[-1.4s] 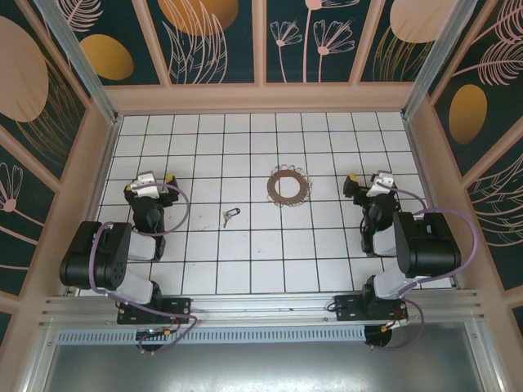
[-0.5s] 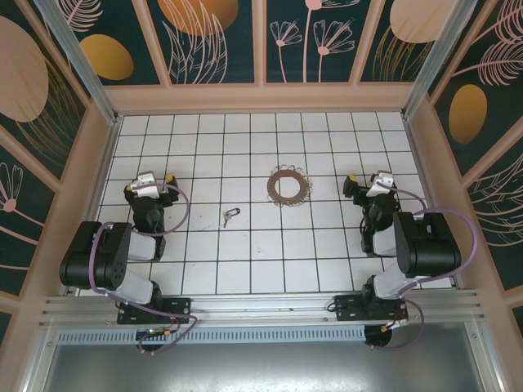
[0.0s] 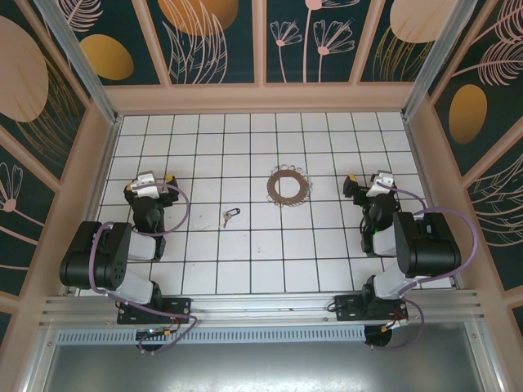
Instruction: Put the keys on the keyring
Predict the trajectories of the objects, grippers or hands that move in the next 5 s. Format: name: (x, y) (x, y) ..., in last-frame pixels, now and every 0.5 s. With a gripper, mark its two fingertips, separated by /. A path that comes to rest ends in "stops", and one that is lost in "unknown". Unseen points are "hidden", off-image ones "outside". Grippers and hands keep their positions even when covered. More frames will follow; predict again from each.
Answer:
robot's left gripper: (137, 182)/(166, 176) (137, 182)/(166, 176) (137, 182)/(166, 176) (137, 161)/(166, 155) (207, 159)/(228, 159) (256, 182)/(268, 183) (264, 193)/(272, 194) (266, 192)/(272, 193) (266, 195)/(271, 196) (267, 196)/(271, 197) (270, 198)/(272, 199)
robot's right gripper: (354, 175)/(382, 179) (354, 175)/(382, 179) (354, 175)/(382, 179) (349, 171)/(378, 174) (341, 163)/(369, 169) (322, 185)/(347, 188) (317, 191)/(341, 193) stops

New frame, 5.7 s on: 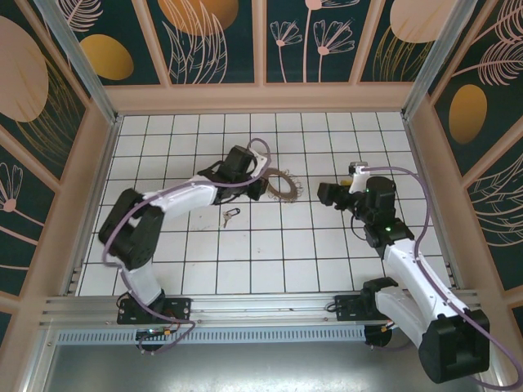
metal ring plate with keyrings: (281, 185) (269, 196) (264, 209) (262, 222) (261, 218) (264, 212) (263, 213) stops
robot's left gripper: (265, 186)/(265, 186) (262, 177)/(262, 177) (260, 191)/(260, 191) (261, 197)/(261, 197) stops
robot's right gripper: (321, 184)/(340, 183) (309, 187)/(320, 178) (295, 196)/(302, 174) (284, 191)/(287, 179) (273, 197)/(276, 187) (264, 207)/(266, 196) (261, 206)/(264, 195) (266, 202)/(269, 189) (270, 199)/(273, 189) (266, 203)/(269, 193) (266, 199)/(266, 197)

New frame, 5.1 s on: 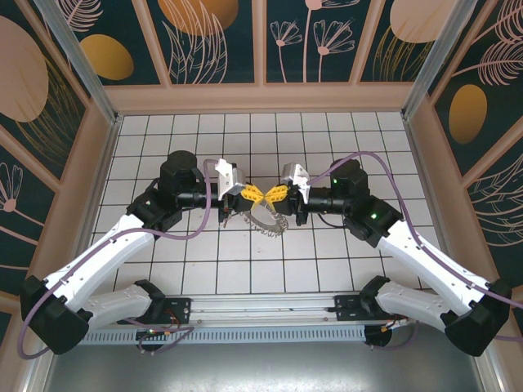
robot's right gripper: (266, 198)/(266, 198) (265, 200)/(266, 196) (266, 196)/(266, 196) (271, 197)/(271, 197) (268, 202)/(268, 202) (267, 202)/(267, 202) (270, 205)/(272, 196) (271, 210)/(275, 199) (265, 210)/(268, 201) stops

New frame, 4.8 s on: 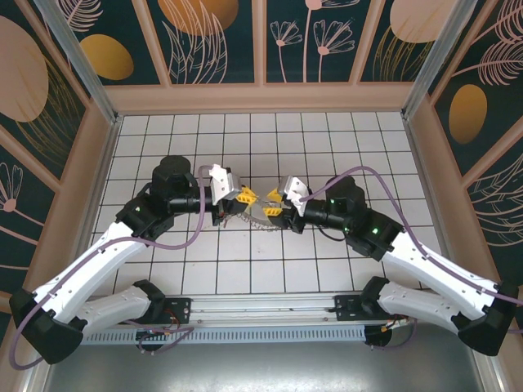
metal ring plate with keyrings: (259, 214) (260, 208) (258, 195) (258, 189) (258, 190) (259, 193) (258, 202) (257, 211) (257, 216) stops
robot's left gripper: (256, 198)/(256, 198) (255, 195)/(255, 195) (253, 189)/(253, 189) (252, 183)/(252, 183) (255, 183)/(255, 183) (256, 185)/(256, 185) (256, 184)/(256, 184) (253, 189)/(253, 189) (255, 197)/(255, 197) (256, 202)/(256, 202) (257, 204)/(257, 204)
robot's right gripper: (264, 210)/(268, 198) (264, 204)/(266, 202) (266, 197)/(266, 196) (264, 195)/(265, 194) (261, 195)/(261, 194) (261, 198)/(262, 196) (259, 202)/(262, 196) (268, 214)/(272, 203) (273, 200)/(276, 193) (262, 211)/(265, 203) (262, 209)/(263, 204)

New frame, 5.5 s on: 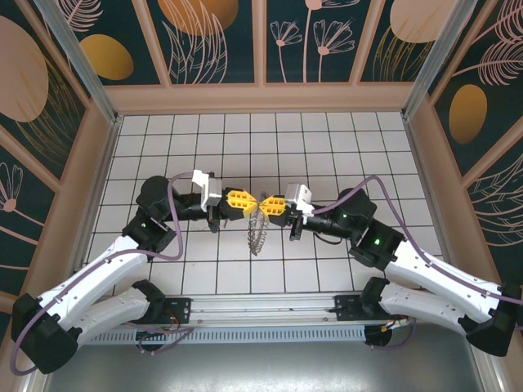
metal ring plate with keyrings: (259, 224) (258, 212) (259, 209) (257, 209) (256, 211) (258, 214) (256, 218) (255, 219) (257, 217) (258, 212) (258, 216)
robot's left gripper: (257, 203)/(257, 203) (254, 192)/(256, 198) (250, 182)/(253, 191) (253, 189)/(255, 197) (255, 195)/(255, 195) (256, 198)/(256, 198) stops
robot's right gripper: (261, 206)/(261, 206) (262, 194)/(262, 194) (261, 196)/(261, 196) (260, 200)/(260, 200) (260, 198)/(260, 198) (267, 203)/(271, 193) (265, 203)/(269, 193) (260, 204)/(262, 197) (259, 202)/(259, 202) (259, 199)/(259, 199) (260, 208)/(263, 197)

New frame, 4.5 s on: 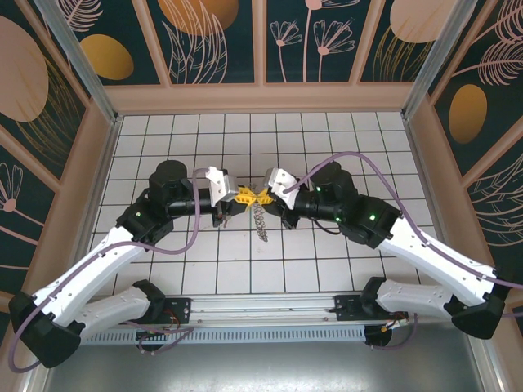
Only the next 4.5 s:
metal ring plate with keyrings: (258, 212) (258, 216) (250, 219) (238, 220) (226, 222) (211, 226) (199, 229) stops
robot's left gripper: (256, 198)/(256, 198) (256, 201)/(256, 201) (251, 202)/(251, 202) (243, 203)/(243, 203) (221, 207)/(221, 207) (205, 212)/(205, 212) (198, 215)/(198, 215) stops
robot's right gripper: (259, 199)/(259, 199) (259, 207)/(263, 197) (264, 209)/(267, 198) (278, 182)/(289, 169) (257, 192)/(268, 182) (229, 202)/(238, 189) (223, 211)/(229, 198) (225, 215)/(229, 205) (225, 218)/(228, 211) (225, 216)/(227, 212)

